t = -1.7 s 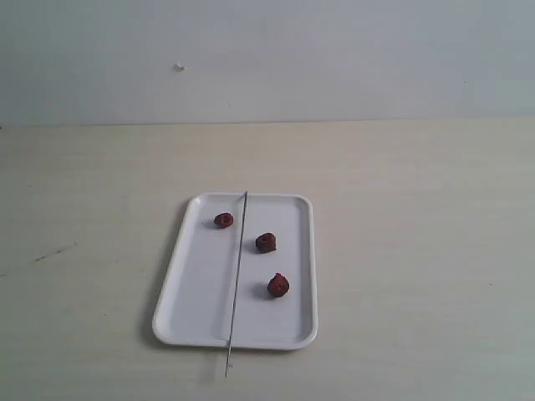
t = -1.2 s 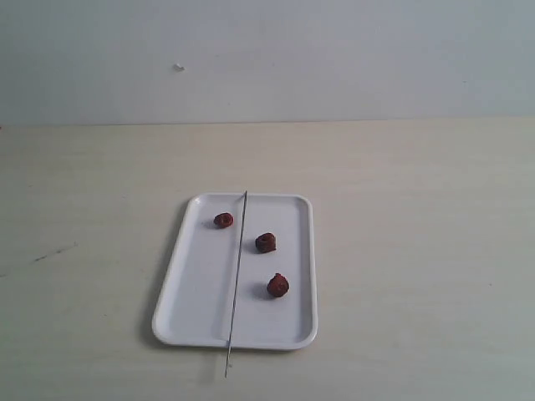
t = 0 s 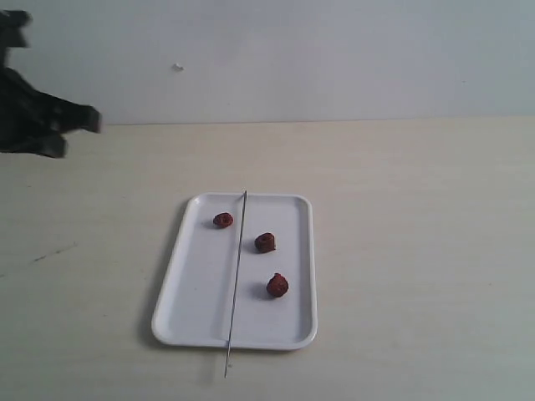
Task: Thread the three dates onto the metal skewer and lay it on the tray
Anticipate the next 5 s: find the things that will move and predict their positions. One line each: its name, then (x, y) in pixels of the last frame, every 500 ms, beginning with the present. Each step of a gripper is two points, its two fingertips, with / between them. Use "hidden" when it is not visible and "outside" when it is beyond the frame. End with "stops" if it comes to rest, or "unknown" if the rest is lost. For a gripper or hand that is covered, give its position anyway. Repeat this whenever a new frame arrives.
thin metal skewer: (236, 284) (236, 284) (236, 284) (235, 284) (237, 280) (196, 222) (97, 167) (98, 190) (105, 193) (106, 193) (102, 194)
dark red date: (266, 242) (266, 242) (266, 242) (266, 242) (277, 245) (293, 248) stops
robot's left gripper: (67, 153)/(68, 154) (201, 230)/(223, 239) (222, 296)/(256, 302) (224, 309)/(259, 314) (239, 311)/(241, 311) (213, 230)/(215, 230) (49, 201)/(50, 203) (58, 224)/(59, 226) (62, 221)/(62, 223) (63, 218)/(64, 220) (34, 234)/(34, 236)
robot's right gripper: outside outside outside outside outside outside outside outside outside outside (344, 207)/(350, 202)

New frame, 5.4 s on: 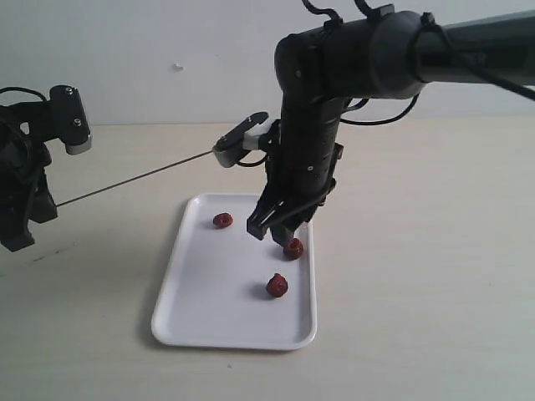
thin metal skewer: (99, 191) (99, 191) (99, 190) (99, 190) (99, 190) (99, 190) (108, 180) (117, 171) (131, 162) (153, 154) (160, 151)
dark red date: (293, 248) (293, 248) (293, 248) (294, 248) (295, 249) (297, 251) (294, 206) (291, 162) (288, 124) (282, 109) (285, 101)
robot's left gripper: (48, 216)/(48, 218) (49, 215)/(50, 217) (50, 215)/(50, 217) (50, 215)/(51, 217) (50, 215)/(51, 217) (50, 215)/(51, 217) (52, 215)/(52, 217) (55, 210)/(56, 212) (95, 184)/(96, 186) (129, 174)/(129, 176) (124, 174)/(124, 176)
robot's right gripper: (282, 244)/(305, 220) (276, 257)/(299, 233) (282, 263)/(303, 238) (280, 261)/(301, 236) (283, 268)/(304, 245) (287, 264)/(301, 248) (288, 263)/(301, 250) (273, 209)/(288, 198) (274, 116)/(286, 122) (267, 117)/(278, 124) (273, 93)/(283, 102)

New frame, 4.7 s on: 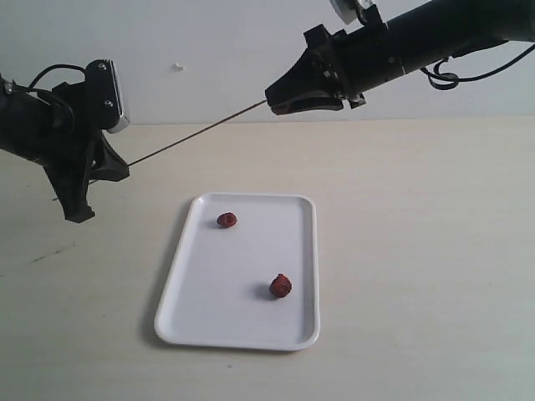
thin metal skewer: (160, 150) (160, 151) (164, 149) (168, 148) (173, 147) (172, 137) (154, 113) (129, 89) (106, 80) (99, 80) (101, 81)
dark red date: (280, 104) (288, 99) (280, 102) (272, 105) (258, 111) (244, 99) (220, 58) (179, 21) (146, 4) (138, 5) (141, 6)
robot's left gripper: (125, 174)/(125, 176) (124, 174)/(125, 176) (124, 174)/(124, 176) (125, 174)/(125, 176) (136, 167)/(137, 169) (140, 168)/(141, 170) (129, 131)/(130, 132) (134, 121)/(135, 122) (83, 114)/(84, 115) (86, 116)/(88, 117) (87, 117)/(89, 118)
robot's right gripper: (266, 97)/(277, 106) (273, 93)/(283, 102) (268, 92)/(278, 101) (258, 97)/(268, 106) (247, 106)/(258, 114) (232, 110)/(247, 120) (269, 63)/(295, 72) (286, 160)/(311, 150) (218, 206)/(247, 186) (263, 239)/(291, 217) (270, 295)/(296, 271)

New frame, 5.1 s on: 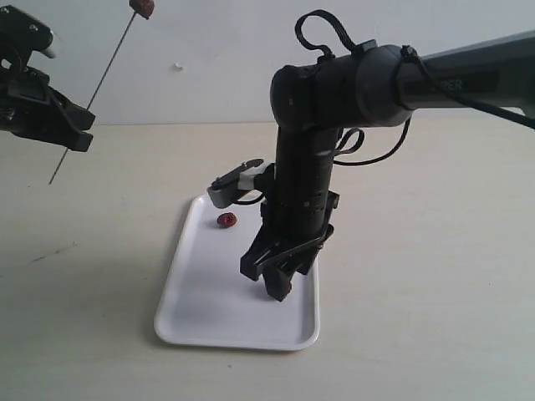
thin metal skewer: (102, 82) (103, 82) (104, 82) (104, 82) (105, 83) (120, 100) (130, 149) (134, 185) (148, 181) (164, 183) (167, 182)
dark red date: (142, 7) (143, 7) (144, 7) (144, 7) (145, 9) (167, 28) (194, 84) (209, 122) (219, 116) (233, 121) (236, 119)
robot's left gripper: (89, 118)/(90, 119) (90, 118)/(91, 119) (90, 118)/(91, 119) (90, 118)/(91, 119) (91, 119)/(92, 120) (103, 131)/(104, 132) (106, 202)/(107, 203) (104, 227)/(104, 228) (131, 224)/(131, 225) (142, 220)/(142, 221) (144, 221)/(145, 222)
robot's right gripper: (274, 298)/(299, 273) (270, 303)/(297, 276) (265, 298)/(289, 276) (270, 302)/(291, 285) (258, 289)/(273, 280) (252, 215)/(268, 213) (276, 130)/(287, 139) (264, 75)/(272, 89) (254, 67)/(261, 81) (252, 76)/(259, 89) (252, 77)/(259, 90)

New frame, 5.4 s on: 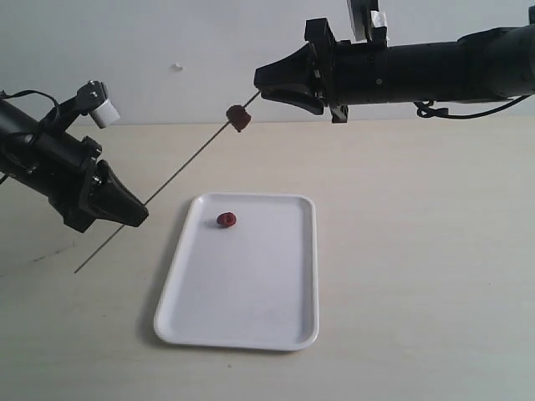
thin metal skewer: (169, 180) (179, 171) (193, 152) (199, 144) (191, 150) (177, 139) (142, 137) (134, 140) (133, 140) (131, 139) (128, 137)
dark red date: (238, 118) (248, 108) (248, 104) (232, 119) (225, 126) (207, 116) (169, 110) (161, 113) (160, 113) (158, 112) (154, 110)
round red date: hidden hidden hidden hidden (241, 113) (222, 102) (181, 95) (173, 98) (172, 99) (170, 98) (166, 95)
robot's left gripper: (145, 220)/(145, 221) (156, 208)/(156, 210) (172, 184)/(172, 185) (176, 175)/(176, 177) (169, 180)/(170, 181) (160, 172)/(161, 173) (124, 160)/(125, 161) (122, 167)/(123, 168) (121, 167)/(122, 167) (119, 165)/(121, 166) (117, 163)/(118, 163)
robot's right gripper: (252, 78)/(259, 90) (252, 81)/(260, 93) (246, 85)/(253, 97) (230, 99)/(239, 110) (228, 99)/(244, 118) (254, 168)/(273, 172) (231, 190)/(259, 175) (219, 209)/(247, 195) (212, 218)/(240, 206) (215, 222)/(242, 209) (210, 220)/(238, 207)

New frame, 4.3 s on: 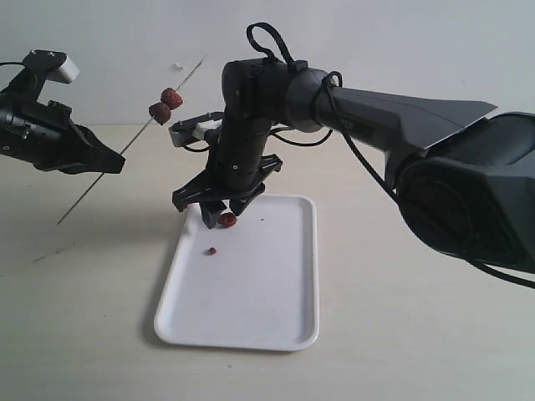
thin metal skewer: (132, 140) (129, 138) (126, 136) (124, 134) (124, 134) (124, 134) (123, 133) (121, 133) (123, 132) stops
dark red date: (160, 113) (156, 111) (152, 108) (150, 107) (149, 106) (148, 106) (147, 105) (145, 104) (147, 103) stops
round red date: (171, 99) (167, 96) (163, 94) (160, 93) (160, 92) (159, 92) (158, 91) (156, 90) (157, 89) stops
small oval red date: (227, 220) (227, 220) (227, 220) (227, 220) (227, 220) (227, 220) (228, 216) (230, 204) (237, 172) (236, 155) (231, 150)
robot's left gripper: (121, 166)/(122, 167) (119, 165)/(120, 166) (115, 161)/(117, 162) (114, 160)/(116, 161) (114, 160)/(115, 160) (114, 160)/(115, 160) (112, 158)/(114, 159) (112, 158)/(113, 158) (114, 155)/(115, 156) (116, 157)/(117, 157) (118, 159)/(119, 160)
robot's right gripper: (207, 224)/(235, 212) (213, 220)/(241, 207) (212, 228)/(239, 215) (214, 227)/(236, 217) (216, 228)/(235, 219) (218, 227)/(234, 220) (220, 229)/(235, 222) (219, 208)/(235, 201) (233, 161)/(243, 158) (222, 165)/(234, 162) (228, 127)/(241, 126)

